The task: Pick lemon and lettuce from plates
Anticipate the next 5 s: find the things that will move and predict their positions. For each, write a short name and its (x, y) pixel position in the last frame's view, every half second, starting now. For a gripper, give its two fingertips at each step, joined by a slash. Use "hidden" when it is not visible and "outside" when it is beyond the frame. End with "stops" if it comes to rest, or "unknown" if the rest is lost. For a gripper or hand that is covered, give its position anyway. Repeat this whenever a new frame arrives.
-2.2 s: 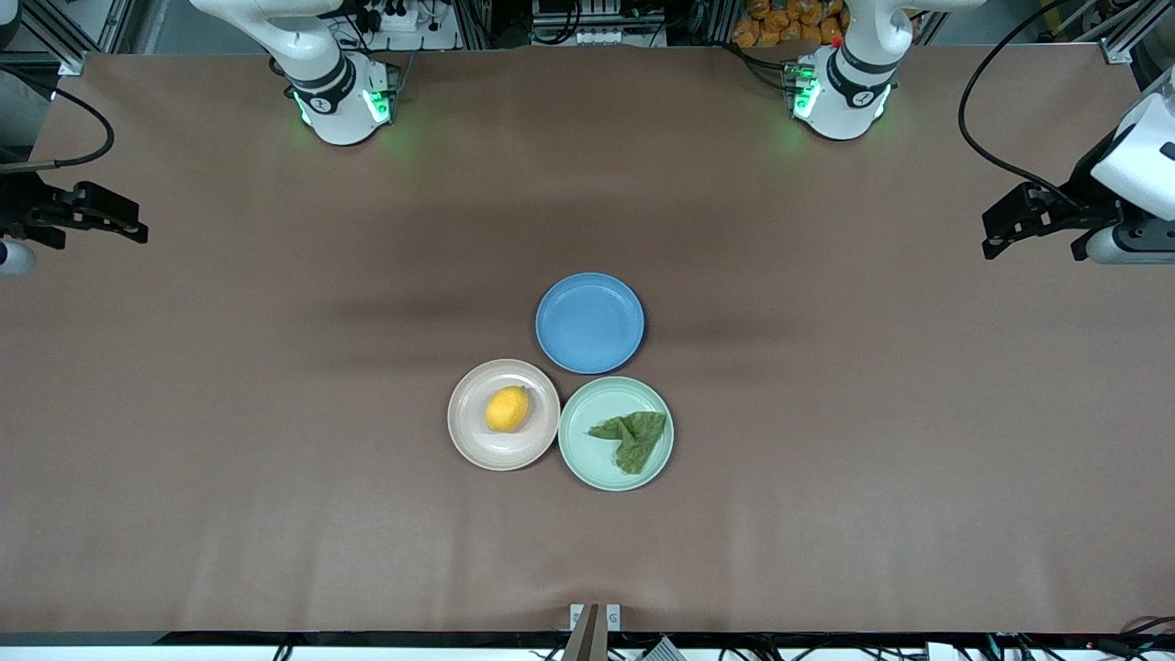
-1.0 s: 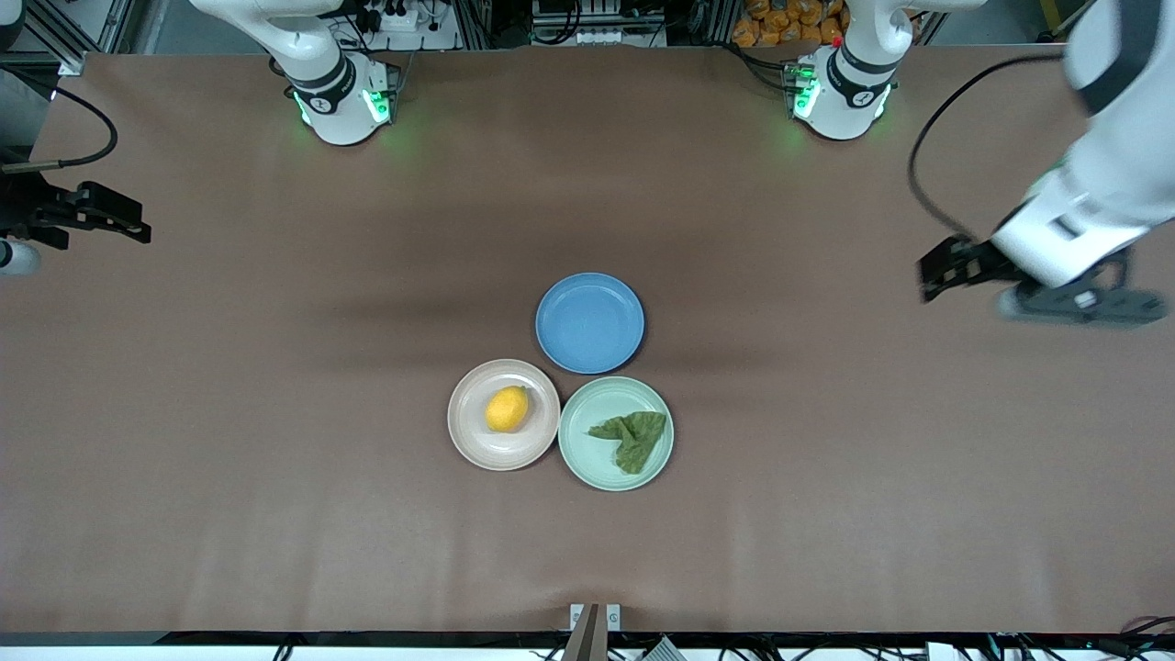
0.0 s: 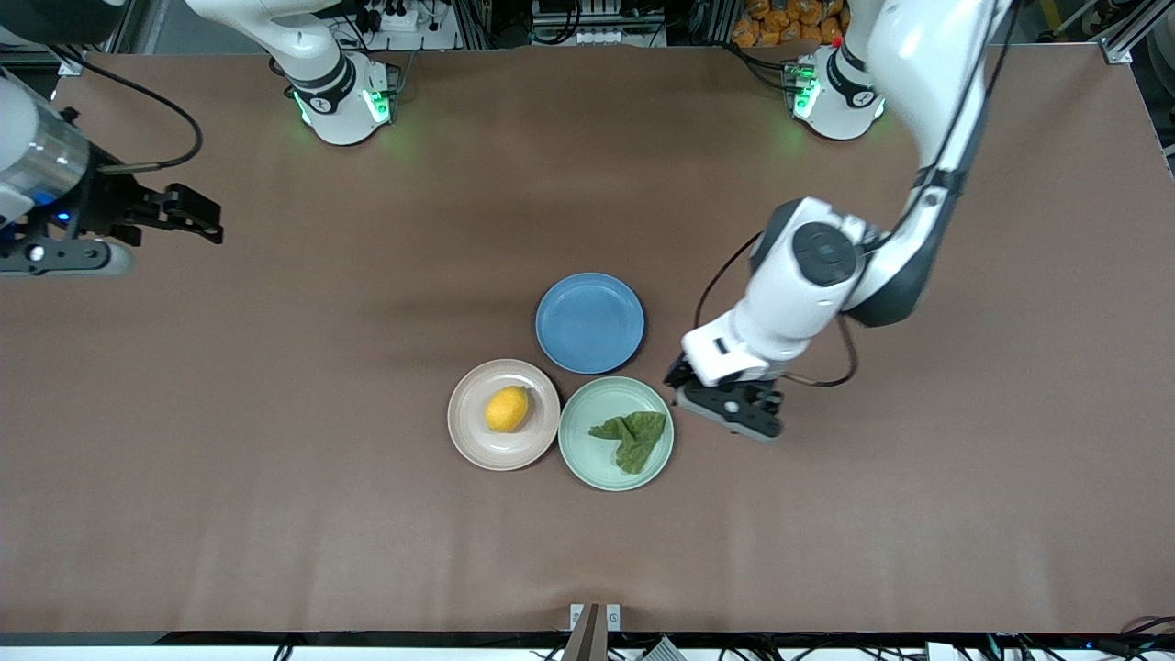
green lettuce leaf: (630, 439) (630, 439) (630, 439) (630, 439) (631, 446) (663, 464) (759, 469) (839, 454) (850, 446) stops
robot's left gripper: (677, 402)/(733, 427) (623, 413)/(669, 439) (615, 412)/(659, 439) (618, 416)/(656, 439) (632, 429)/(642, 435) (654, 453)/(656, 454) (760, 457)/(761, 458) (862, 439)/(864, 439) (851, 437)/(873, 439) (879, 426)/(939, 429) (947, 376)/(1020, 379)
robot's right gripper: (143, 239)/(218, 236) (185, 252)/(258, 249) (261, 268)/(330, 268) (304, 287)/(369, 288) (361, 319)/(422, 326) (404, 351)/(460, 363) (437, 378)/(487, 393) (460, 385)/(507, 399) (464, 395)/(510, 411) (476, 406)/(520, 421) (479, 406)/(523, 422)

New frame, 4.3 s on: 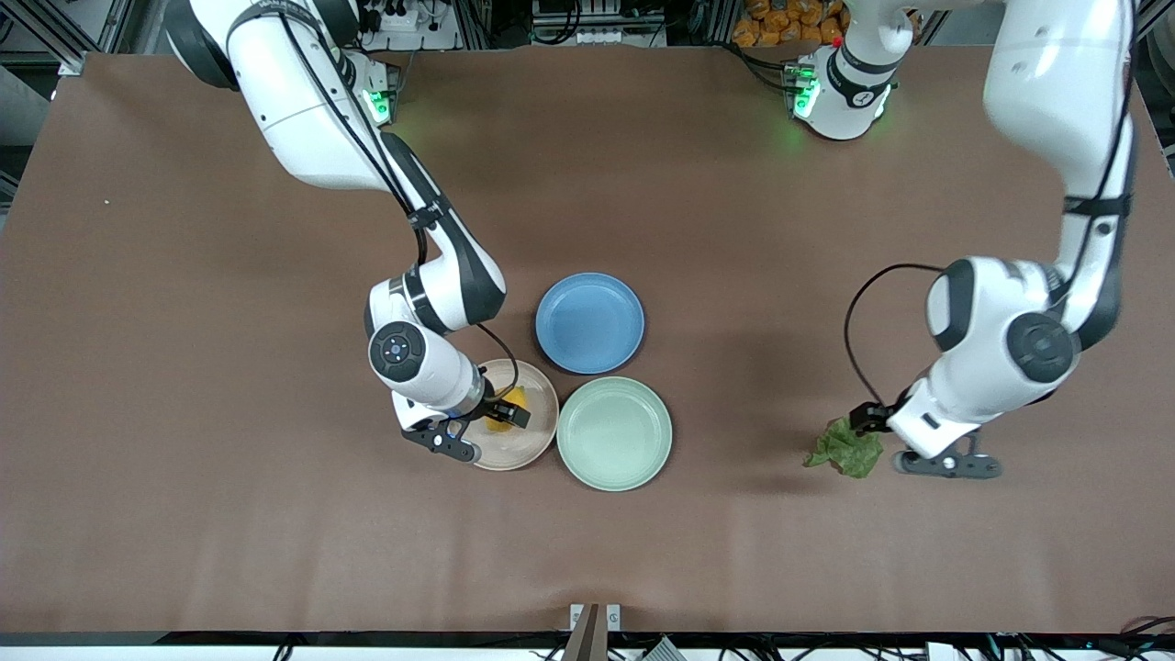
yellow lemon: (507, 409) (507, 409) (507, 409) (506, 409) (504, 408) (498, 408) (466, 409) (422, 411) (374, 413) (321, 419) (252, 415)
robot's left gripper: (859, 434)/(908, 437) (927, 389)/(996, 391) (973, 338)/(1052, 339) (997, 280)/(1083, 280) (980, 268)/(1062, 268) (975, 266)/(1057, 267) (976, 266)/(1057, 267) (975, 266)/(1056, 267) (973, 266)/(1055, 267) (965, 263)/(1045, 265) (966, 258)/(1046, 261)
robot's right gripper: (474, 405)/(518, 421) (477, 405)/(521, 421) (486, 410)/(528, 425) (489, 411)/(528, 424) (495, 414)/(524, 424) (485, 413)/(513, 423) (452, 417)/(482, 427) (412, 421)/(444, 429) (363, 420)/(396, 424) (312, 430)/(346, 429) (239, 424)/(272, 419)

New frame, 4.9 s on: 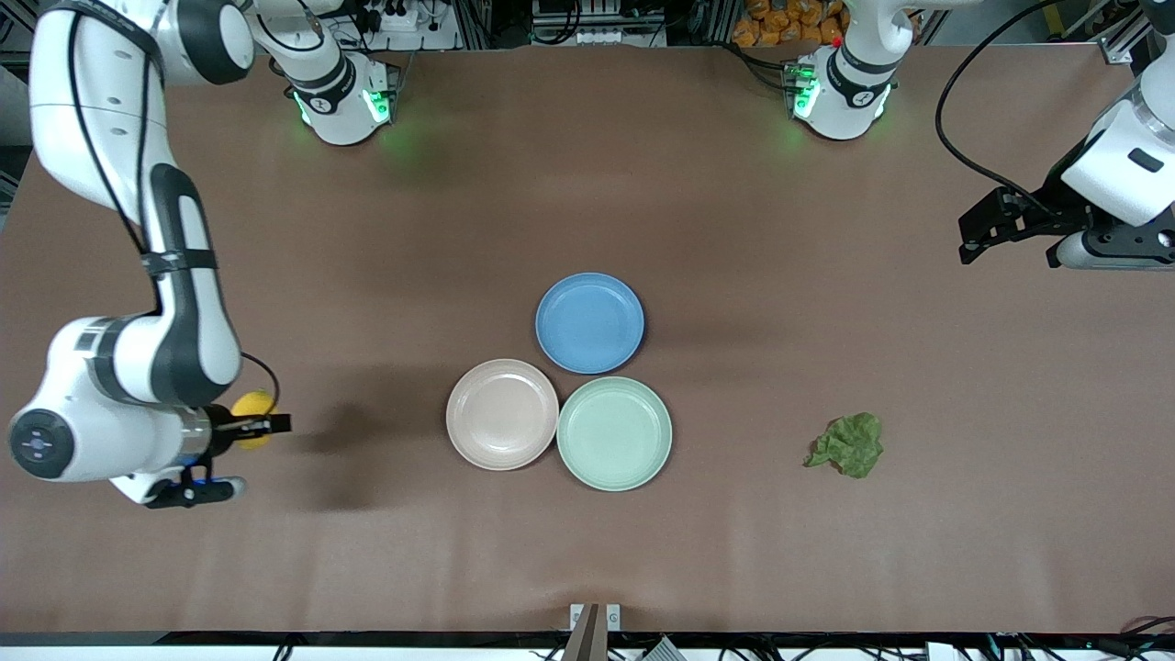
yellow lemon: (252, 419) (255, 400) (258, 382) (261, 364) stops
robot's right gripper: (248, 428)/(282, 424) (236, 398)/(269, 393) (238, 382)/(268, 375) (256, 372)/(285, 366) (249, 375)/(292, 365) (226, 384)/(273, 372) (187, 384)/(239, 370) (157, 374)/(213, 367) (116, 336)/(178, 338) (87, 269)/(153, 270) (73, 238)/(144, 236)

